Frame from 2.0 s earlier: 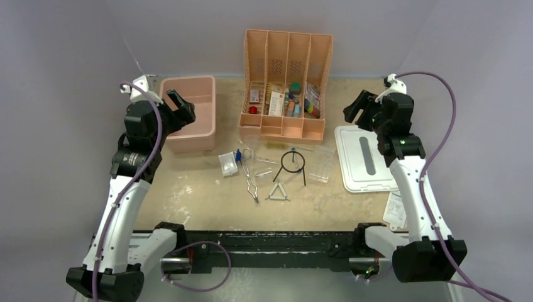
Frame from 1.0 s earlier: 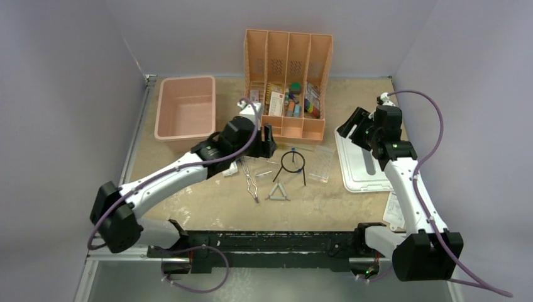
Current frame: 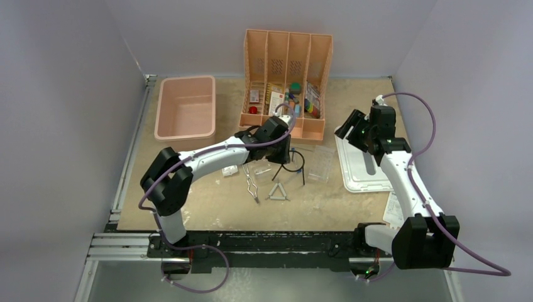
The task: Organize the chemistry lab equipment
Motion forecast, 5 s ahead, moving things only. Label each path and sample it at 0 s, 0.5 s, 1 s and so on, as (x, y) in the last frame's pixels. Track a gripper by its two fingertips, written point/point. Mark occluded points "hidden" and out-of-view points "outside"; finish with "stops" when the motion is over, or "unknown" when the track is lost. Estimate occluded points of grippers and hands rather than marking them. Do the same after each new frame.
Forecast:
black wire tripod stand: (290, 166) (291, 161) (281, 128) (212, 85) (195, 88) (202, 93) (201, 97) (200, 102) stops
robot's left gripper: (287, 160)/(290, 161) (294, 163)/(297, 164) (288, 125)/(289, 125) (219, 76)/(221, 75) (196, 75)/(196, 74) (206, 85)/(206, 84) (205, 90)/(207, 87) (195, 102)/(202, 88) (179, 103)/(191, 89) (188, 100)/(193, 96) (198, 100)/(201, 96)
robot's right gripper: (337, 132)/(350, 140) (337, 132)/(350, 140) (338, 131)/(351, 139) (336, 124)/(348, 132) (332, 119)/(344, 127) (331, 114)/(343, 121) (330, 111)/(342, 118) (329, 109)/(341, 116) (327, 106)/(339, 111) (313, 104)/(327, 107) (303, 108)/(317, 109)

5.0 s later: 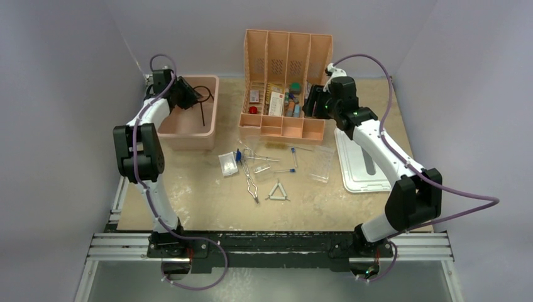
small clear glass beaker: (262, 171) (262, 171) (262, 171) (262, 171) (262, 171) hidden hidden (264, 149) (271, 137) (274, 131) (275, 129)
robot's left gripper: (198, 100)/(202, 96) (197, 107)/(205, 97) (175, 96)/(189, 82) (223, 110)/(245, 111) (251, 152)/(264, 162) (256, 165)/(264, 177) (256, 166)/(262, 177) (257, 148)/(265, 158) (263, 133)/(271, 143) (265, 128)/(272, 137) (266, 126)/(273, 136)
robot's right gripper: (303, 108)/(316, 109) (297, 106)/(312, 106) (287, 113)/(304, 111) (281, 127)/(296, 127) (290, 135)/(304, 138) (294, 135)/(308, 139) (295, 137)/(309, 141) (284, 135)/(295, 137) (275, 125)/(284, 129) (271, 123)/(277, 128) (270, 120)/(275, 124)

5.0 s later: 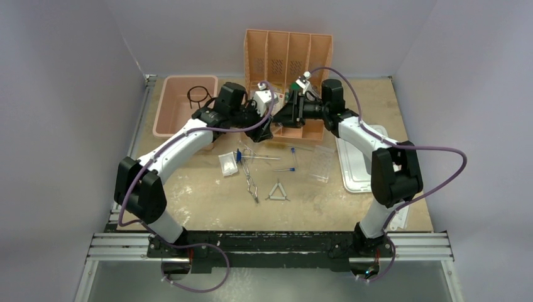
small clear glass beaker: (275, 128) (273, 122) (252, 96) (228, 97) (208, 117) (205, 122) (206, 127) (205, 127) stops
robot's left gripper: (266, 126)/(273, 136) (256, 118)/(269, 131) (190, 82)/(216, 79) (135, 116)/(151, 97) (148, 127)/(158, 113) (158, 125)/(162, 119) (165, 136)/(173, 123) (162, 136)/(172, 125) (158, 117)/(169, 106) (180, 112)/(191, 101) (193, 115)/(201, 107)
robot's right gripper: (270, 120)/(274, 124) (270, 113)/(275, 116) (257, 81)/(268, 80) (213, 97)/(225, 91) (197, 111)/(208, 103) (198, 115)/(208, 107) (201, 124)/(210, 115) (198, 122)/(208, 113) (198, 119)/(208, 111) stops

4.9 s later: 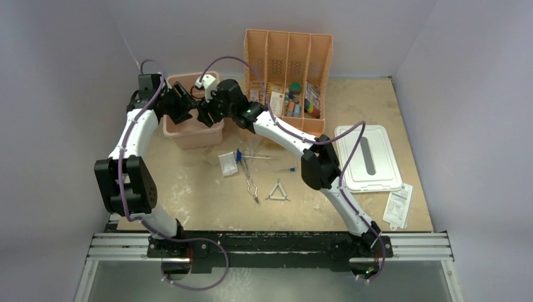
robot's left gripper: (192, 115)/(201, 106) (198, 115)/(201, 112) (195, 119)/(203, 113) (199, 119)/(203, 115) (201, 120)/(202, 119) (199, 119)/(200, 119) (202, 122)/(204, 121) (201, 122)/(207, 118) (194, 109)/(203, 103) (216, 107)/(237, 105) (244, 158)/(258, 158)
robot's right gripper: (199, 118)/(207, 108) (201, 121)/(209, 112) (203, 119)/(211, 111) (203, 119)/(211, 110) (201, 124)/(212, 111) (201, 115)/(214, 99) (243, 107)/(260, 96) (249, 119)/(267, 109) (251, 119)/(269, 109) (275, 116)/(294, 114) (292, 134)/(311, 136)

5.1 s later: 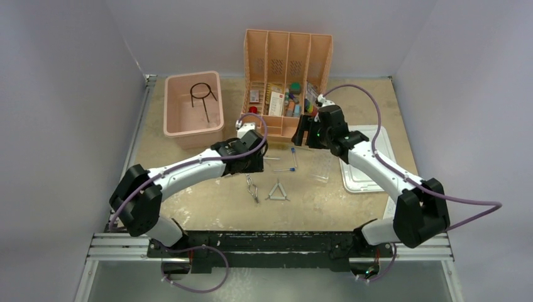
metal crucible tongs: (249, 175) (249, 175) (248, 175) (246, 175) (241, 176) (237, 173) (234, 168) stops
graduated cylinder with blue base: (257, 157) (257, 157) (257, 157) (255, 157) (250, 159) (249, 161) (251, 161) (254, 163) (258, 167) stops
small white plastic packet: (228, 164) (228, 164) (228, 164) (227, 164) (218, 168) hidden hidden hidden hidden hidden hidden
robot's left gripper: (245, 166)/(259, 166) (223, 157)/(237, 152) (203, 156)/(218, 148) (190, 162)/(205, 151) (188, 165)/(202, 154) (198, 171)/(212, 160) (219, 180)/(234, 168) (219, 177)/(234, 163) (227, 175)/(245, 161) (229, 168)/(237, 162) (233, 166)/(234, 165)
robot's right gripper: (292, 139)/(310, 141) (260, 177)/(271, 175) (249, 193)/(261, 189) (249, 203)/(259, 199) (256, 204)/(256, 204) (258, 203)/(258, 203) (252, 193)/(252, 193) (250, 193)/(250, 193) (250, 196)/(250, 196) (249, 193)/(249, 193) (246, 188)/(250, 187)

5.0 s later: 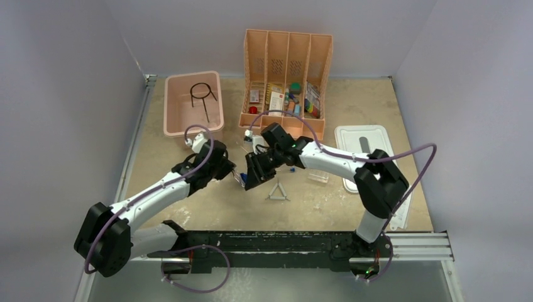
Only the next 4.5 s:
metal crucible tongs: (230, 167) (231, 145) (203, 100) (182, 106) (182, 111) stops
robot's left gripper: (232, 165)/(234, 165) (235, 146)/(236, 146) (203, 100)/(205, 99) (184, 108)/(186, 108) (183, 112)/(185, 112) (187, 116)/(188, 116) (181, 111)/(187, 111) (188, 94)/(201, 94) (243, 133)/(256, 139) (254, 164)/(264, 172)
robot's right gripper: (246, 188)/(251, 186) (249, 159)/(262, 150) (261, 148)/(276, 141) (268, 139)/(283, 135) (268, 131)/(284, 128) (267, 130)/(282, 127) (267, 130)/(282, 126) (271, 130)/(286, 128) (295, 120)/(312, 124) (307, 128)/(323, 135)

